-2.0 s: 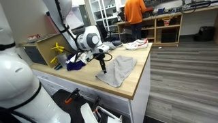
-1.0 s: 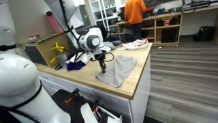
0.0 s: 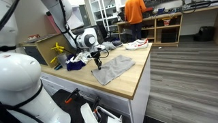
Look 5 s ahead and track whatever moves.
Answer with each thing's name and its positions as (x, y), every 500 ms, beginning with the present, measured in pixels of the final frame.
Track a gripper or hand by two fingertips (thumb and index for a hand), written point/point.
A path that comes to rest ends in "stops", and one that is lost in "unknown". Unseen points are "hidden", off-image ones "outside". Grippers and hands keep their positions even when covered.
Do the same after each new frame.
gray towel: (113, 69) (112, 68) (111, 67) stops
gripper: (100, 69)/(100, 69) (100, 67)/(100, 67) (99, 65)/(99, 65) (100, 62)/(100, 62) (103, 56)/(102, 56) (112, 54)/(110, 51) (121, 58)/(119, 54) (122, 59)/(122, 55) (124, 59)/(125, 55) (124, 61)/(126, 58) (125, 64)/(127, 60)

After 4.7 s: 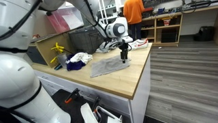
human hand: outside outside outside (148, 6)/(149, 7) (157, 6)/(158, 8) (182, 3)/(183, 5) outside outside outside outside outside
gripper: (125, 63)/(126, 59) (126, 64)/(128, 60) (127, 62)/(130, 58) (125, 62)/(129, 59) (126, 58)/(130, 55) (127, 61)/(131, 57) (127, 62)/(131, 59) (126, 62)/(128, 60) (124, 61)/(124, 61) (121, 57)/(121, 57) (118, 55)/(118, 55)

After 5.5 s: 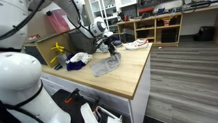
gray towel: (107, 65) (106, 65) (104, 65) (102, 66) (101, 66) (101, 66) (102, 66) stops
gripper: (115, 55)/(115, 55) (111, 54)/(111, 54) (106, 55)/(106, 55) (100, 58)/(100, 58) (96, 61)/(96, 61) (95, 61)/(95, 61) (99, 62)/(99, 62) (100, 62)/(99, 60) (104, 60)/(103, 57) (104, 66)/(102, 63) (107, 66)/(104, 64)

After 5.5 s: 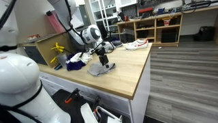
gripper: (108, 68)/(104, 67) (107, 66)/(102, 68) (114, 61)/(109, 66) (114, 60)/(110, 64) (111, 62)/(108, 63) (111, 66)/(108, 66) (109, 68)/(105, 68) (113, 64)/(109, 67) (119, 59)/(114, 65) (117, 62)/(110, 68) (112, 62)/(103, 65)

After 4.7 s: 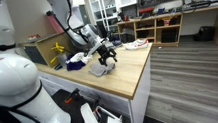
gripper: (116, 62)/(108, 68) (110, 61)/(101, 64) (105, 61)/(97, 61) (101, 63)/(95, 63) (98, 64)/(92, 64) (95, 69)/(89, 69) (93, 72)/(89, 71) (92, 72)/(91, 72) (94, 67)/(94, 67) (97, 63)/(96, 63) (96, 59)/(96, 59)

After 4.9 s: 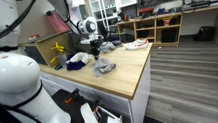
gripper: (96, 59)/(96, 59) (93, 59)/(93, 59) (91, 61)/(90, 61) (93, 59)/(89, 59) (105, 54)/(100, 53) (110, 61)/(106, 60) (112, 63)/(108, 62) (113, 61)/(110, 60) (114, 58)/(111, 57) (109, 58)/(105, 56) (109, 58)/(106, 57)

